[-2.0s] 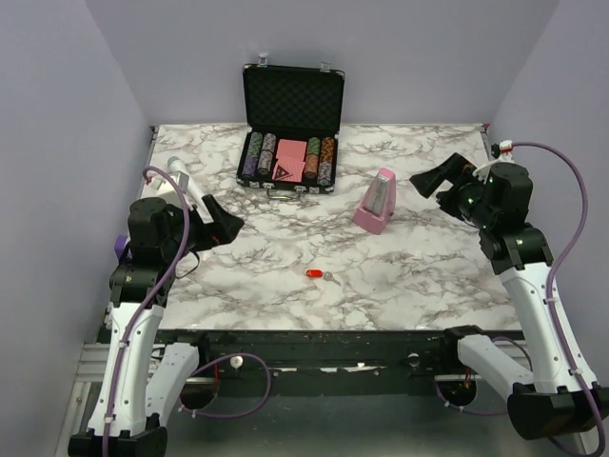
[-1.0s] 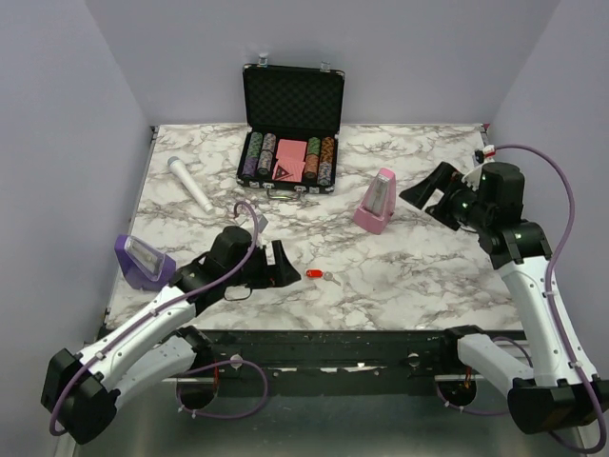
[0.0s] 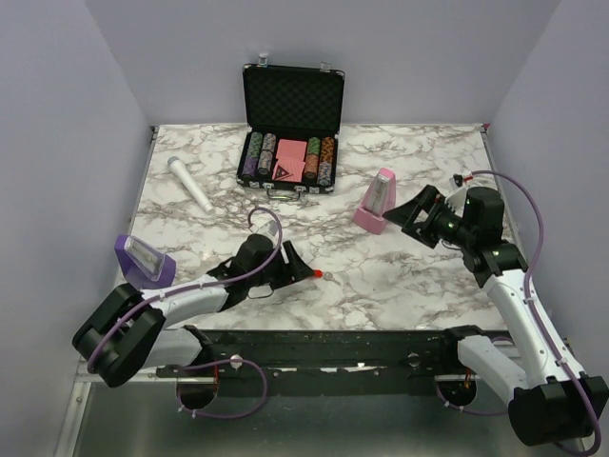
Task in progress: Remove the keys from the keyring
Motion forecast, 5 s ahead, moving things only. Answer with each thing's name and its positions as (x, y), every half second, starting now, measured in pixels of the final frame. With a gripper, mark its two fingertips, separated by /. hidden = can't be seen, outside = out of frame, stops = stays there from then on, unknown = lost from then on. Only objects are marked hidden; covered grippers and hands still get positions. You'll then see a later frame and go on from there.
keyring with key and red tag: (321, 275) (321, 275) (321, 274) (325, 274) (327, 264) (315, 246) (285, 230) (246, 235) (238, 235) stops
robot's left gripper: (299, 277)/(314, 272) (308, 275)/(317, 272) (314, 271)/(318, 270) (318, 270)/(318, 270) (326, 263)/(326, 263) (315, 245)/(315, 245) (283, 231)/(283, 231) (238, 234)/(238, 234) (234, 236)/(234, 236) stops
robot's right gripper: (386, 214)/(403, 228) (384, 215)/(401, 229) (384, 216)/(400, 229) (383, 217)/(400, 230) (378, 219)/(390, 231) (368, 217)/(373, 220) (300, 223)/(307, 216) (268, 243)/(267, 226) (252, 246)/(251, 226) (246, 245)/(247, 226) (244, 239)/(245, 229)

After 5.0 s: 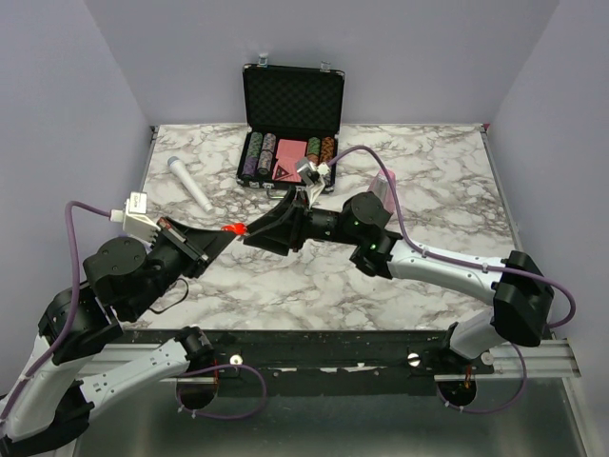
keyring with key and red tag: (237, 231) (238, 233) (237, 235) (236, 236) (245, 259) (262, 276) (277, 289) stops
robot's left gripper: (233, 232)/(233, 232) (234, 232)/(234, 232) (233, 233)/(233, 233) (232, 235)/(232, 235) (210, 252)/(224, 247) (240, 271)/(249, 283) (259, 278)/(263, 287) (269, 273)/(271, 278) (268, 269)/(271, 275) (272, 270)/(274, 274) (273, 271)/(273, 272)
robot's right gripper: (244, 239)/(244, 229) (244, 237)/(244, 232) (244, 235)/(244, 233) (244, 235)/(244, 235) (245, 250)/(245, 250) (263, 278)/(263, 278) (274, 281)/(274, 281) stops

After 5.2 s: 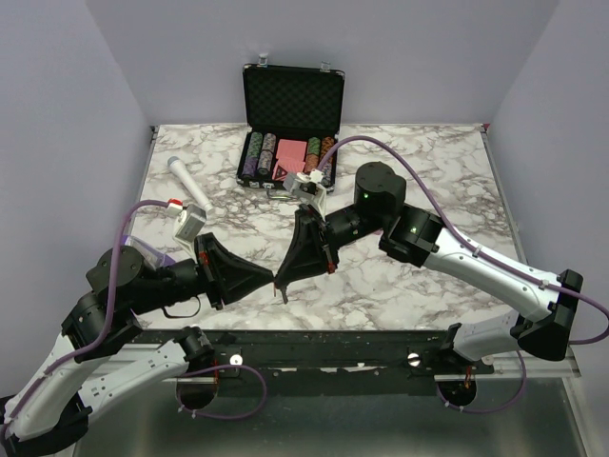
keyring with key and red tag: (281, 290) (283, 293) (285, 296) (285, 297) (302, 321) (316, 336) (321, 338) (321, 338) hidden hidden hidden
robot's left gripper: (273, 272)/(274, 272) (276, 276)/(277, 277) (278, 276)/(279, 280) (279, 281)/(279, 281) (276, 277)/(276, 277) (261, 268)/(273, 278) (281, 314)/(299, 326) (316, 326)/(329, 342) (327, 335)/(337, 351) (326, 340)/(332, 354) (325, 341)/(330, 353)
robot's right gripper: (276, 282)/(276, 282) (279, 285)/(279, 285) (280, 287)/(280, 287) (281, 288)/(281, 288) (284, 293)/(272, 268) (275, 252)/(292, 240) (324, 266)/(354, 267) (347, 259)/(379, 259) (362, 255)/(399, 254) (356, 233)/(392, 236) (353, 235)/(389, 237)

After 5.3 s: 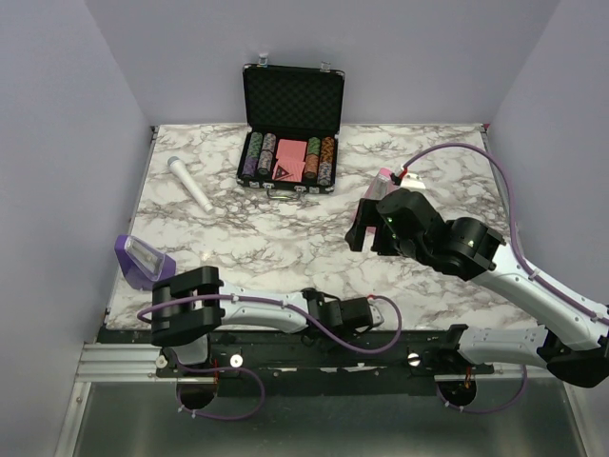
keyring with key and red tag: hidden (318, 339) (321, 328) (305, 310) (294, 287) (289, 282) (288, 270) (277, 239) (271, 221) stops
robot's left gripper: (326, 339)/(329, 346) (329, 337)/(329, 337) (329, 330)/(329, 330) (321, 293)/(321, 293) (292, 277)/(292, 277) (285, 278)/(285, 278) (284, 267)/(284, 267) (265, 232)/(265, 232) (260, 218)/(260, 218) (255, 219)/(255, 219) (261, 218)/(261, 218)
robot's right gripper: (348, 235)/(383, 237) (346, 236)/(381, 237) (345, 219)/(380, 221) (335, 204)/(368, 204) (317, 228)/(332, 217) (307, 258)/(307, 243) (302, 246)/(304, 229) (300, 230)/(303, 218) (286, 222)/(294, 220) (279, 225)/(285, 226) (275, 231)/(284, 230)

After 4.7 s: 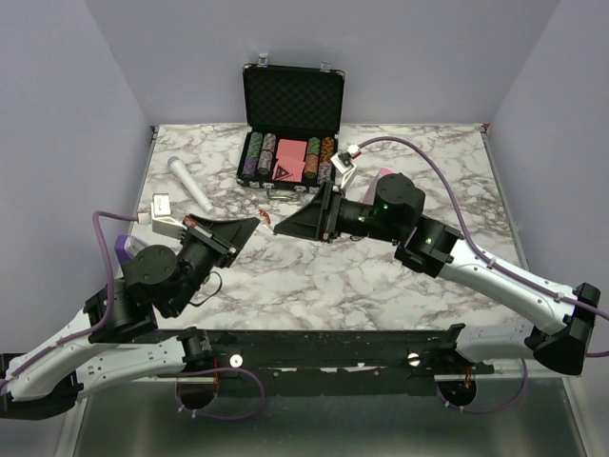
keyring with key and red tag: (265, 221) (269, 224) (287, 248) (290, 255) (296, 259) (298, 264) (301, 270) (302, 265) (301, 264) (301, 258) (301, 244)
robot's left gripper: (256, 218)/(256, 218) (261, 221)/(261, 221) (281, 243)/(281, 243) (285, 249)/(285, 249) (291, 251)/(291, 251) (292, 256)/(292, 256) (289, 244)/(301, 261) (280, 244)/(288, 261) (302, 254)/(305, 260) (304, 256)/(304, 256) (299, 241)/(299, 241)
robot's right gripper: (275, 228)/(281, 229) (282, 226)/(294, 220) (290, 234)/(297, 219) (290, 244)/(294, 232) (291, 247)/(293, 241) (292, 249)/(292, 249) (299, 256)/(299, 256) (303, 247)/(303, 247) (301, 247)/(301, 247) (308, 250)/(302, 224) (320, 208)/(328, 212)

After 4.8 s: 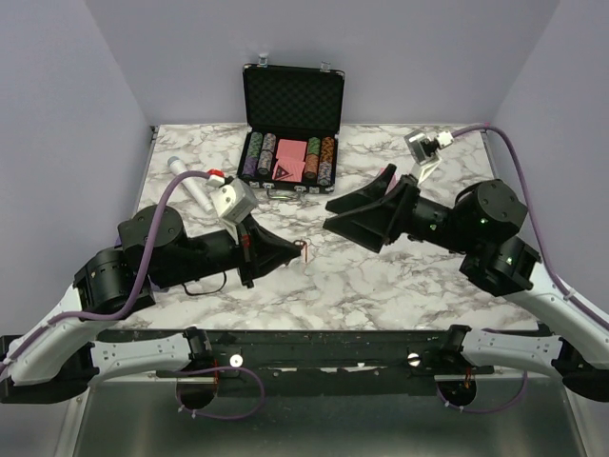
keyring with key and red tag: (301, 250) (302, 237) (306, 224) (304, 218) (292, 233) (294, 230) (295, 228) (303, 230) (298, 209) (298, 196) (298, 192)
robot's left gripper: (301, 249)/(301, 249) (299, 235)/(299, 235) (299, 216)/(299, 216) (298, 216)/(298, 216) (290, 229)/(290, 229) (284, 225)/(284, 225) (291, 224)/(291, 224) (304, 225)/(304, 225) (292, 208)/(292, 208) (297, 193)/(297, 193) (290, 198)/(290, 198)
robot's right gripper: (325, 218)/(326, 203) (318, 213)/(328, 232) (313, 214)/(322, 237) (306, 215)/(316, 236) (302, 210)/(309, 226) (321, 221)/(321, 210) (312, 217)/(310, 200) (303, 217)/(300, 200) (321, 200)/(321, 186) (296, 207)/(299, 211) (309, 198)/(302, 203)

